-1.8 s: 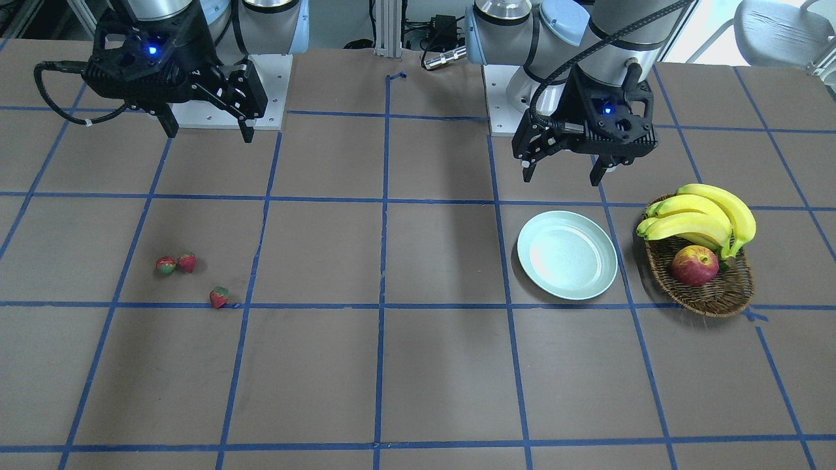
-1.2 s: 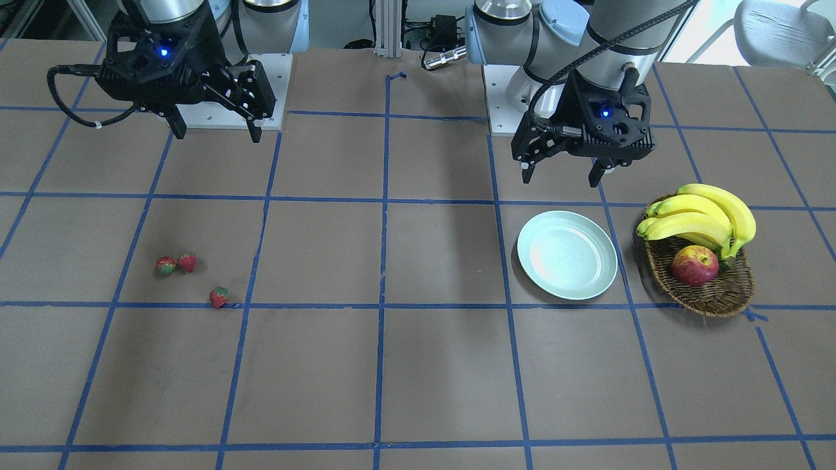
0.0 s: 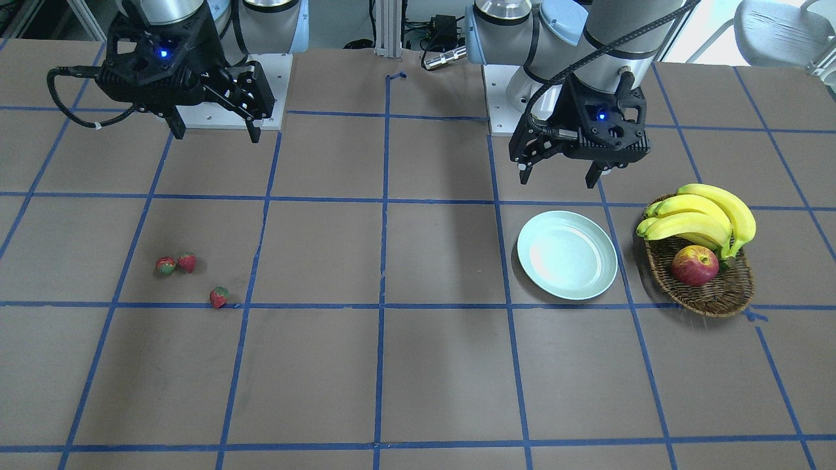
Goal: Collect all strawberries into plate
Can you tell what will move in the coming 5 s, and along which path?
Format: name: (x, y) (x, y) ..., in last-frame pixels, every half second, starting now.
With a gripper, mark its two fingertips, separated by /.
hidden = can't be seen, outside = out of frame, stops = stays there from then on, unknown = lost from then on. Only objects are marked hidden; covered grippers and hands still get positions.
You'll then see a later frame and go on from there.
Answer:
red strawberry: (218, 298) (218, 298) (218, 298) (218, 298) (218, 298) (218, 298) (218, 298) (221, 297) (263, 293) (305, 288) (344, 284)
robot's right gripper: (254, 139)/(186, 135) (255, 137)/(187, 134) (247, 156)/(179, 155) (220, 216)/(162, 213) (234, 278)/(183, 275) (242, 292)/(195, 290) (239, 292)/(207, 290) (236, 293)/(209, 292) (232, 295)/(215, 295) (289, 288)/(272, 288) (365, 276)/(349, 276)

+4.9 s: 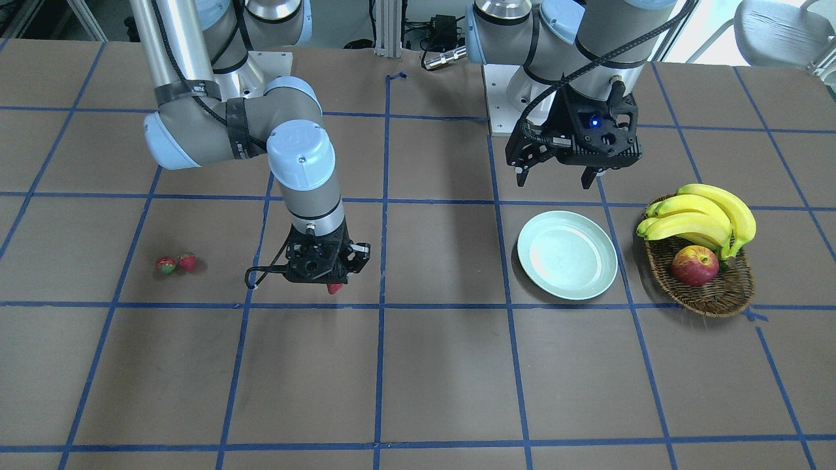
red strawberry: (334, 285) (367, 283) (397, 281) stops
robot's right gripper: (344, 279)/(327, 278) (398, 274)/(382, 275) (407, 275)/(386, 276) (381, 276)/(334, 278) (276, 265)/(226, 265) (214, 255)/(165, 254) (211, 258)/(167, 249) (203, 263)/(159, 250) (203, 243)/(163, 225) (188, 261)/(161, 233) (193, 270)/(168, 241)

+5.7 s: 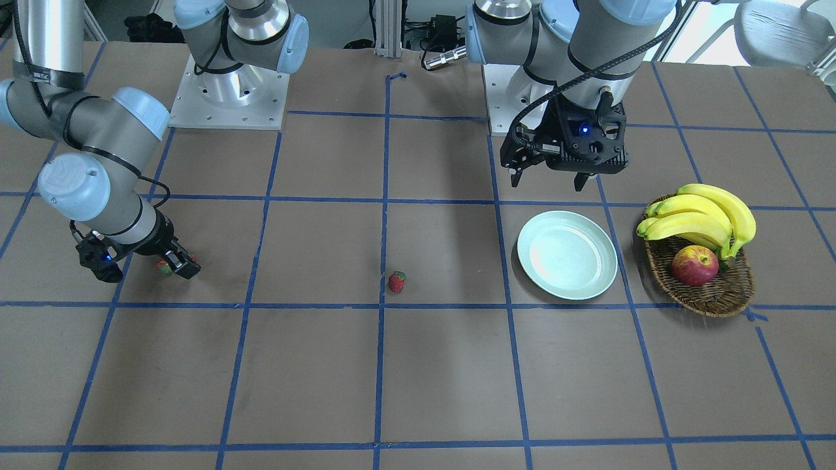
red strawberry: hidden hidden hidden hidden hidden (423, 249) (426, 254) (429, 260) (433, 267) stops
robot's right gripper: (199, 269)/(179, 244) (197, 267)/(184, 251) (198, 268)/(189, 257) (255, 278)/(243, 268) (348, 260)/(336, 251) (419, 250)/(408, 240) (438, 260)/(428, 249) (443, 267)/(423, 247) (437, 268)/(407, 239) (357, 272)/(323, 242) (273, 274)/(232, 253)

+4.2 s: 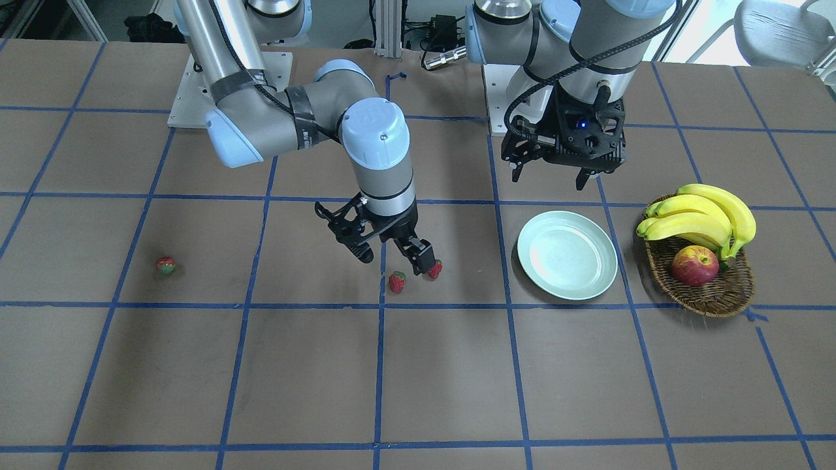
robot's right gripper: (418, 269)/(387, 239) (328, 273)/(291, 245) (243, 275)/(201, 257) (193, 275)/(149, 263) (192, 275)/(151, 262) (185, 274)/(151, 262) (177, 273)/(163, 268) (195, 277)/(182, 270) (297, 273)/(285, 264) (394, 258)/(384, 248) (459, 255)/(449, 244)

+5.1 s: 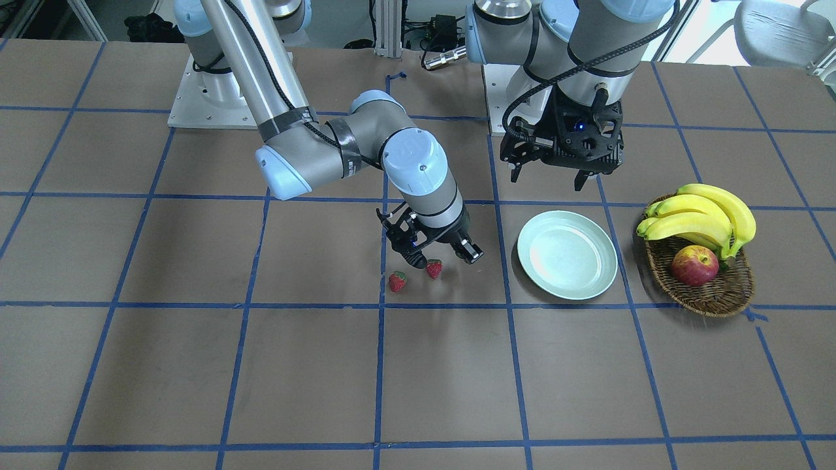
robot's left gripper: (574, 187)/(516, 180) (573, 186)/(515, 179) (573, 186)/(515, 178) (570, 185)/(514, 178) (567, 191)/(511, 184) (560, 199)/(508, 203) (534, 211)/(496, 234) (503, 228)/(467, 250) (495, 237)/(457, 254) (490, 241)/(456, 256) (483, 249)/(460, 258)
robot's right gripper: (468, 256)/(458, 245) (474, 260)/(465, 249) (474, 263)/(459, 244) (477, 254)/(450, 223) (414, 228)/(378, 198) (301, 215)/(252, 193) (266, 155)/(200, 145) (259, 133)/(189, 128) (241, 153)/(166, 148) stops

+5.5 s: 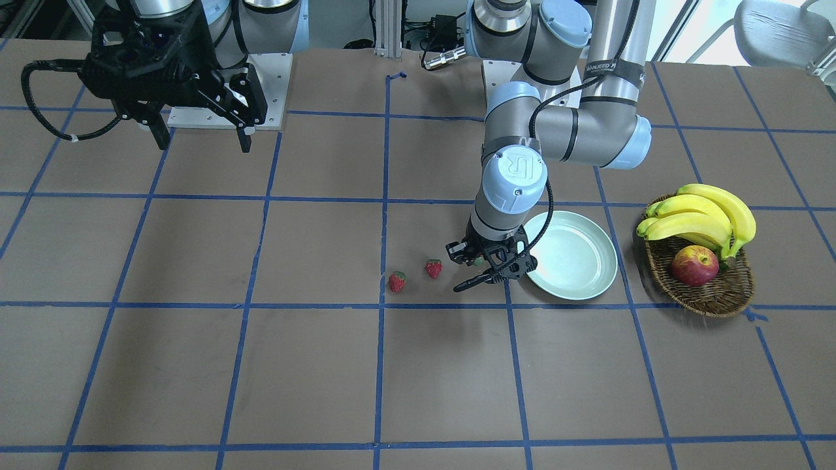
red strawberry: (434, 269) (434, 269) (434, 269) (434, 269) (434, 269) hidden hidden (436, 269) (475, 267) (524, 266) (572, 264)
robot's left gripper: (482, 256)/(468, 261) (537, 253)/(523, 260) (576, 250)/(562, 257) (587, 242)/(558, 257) (555, 241)/(515, 261) (499, 248)/(462, 269) (468, 250)/(433, 272) (453, 253)/(426, 270) (442, 261)/(430, 269) (495, 268)/(481, 276) (576, 254)/(562, 263)

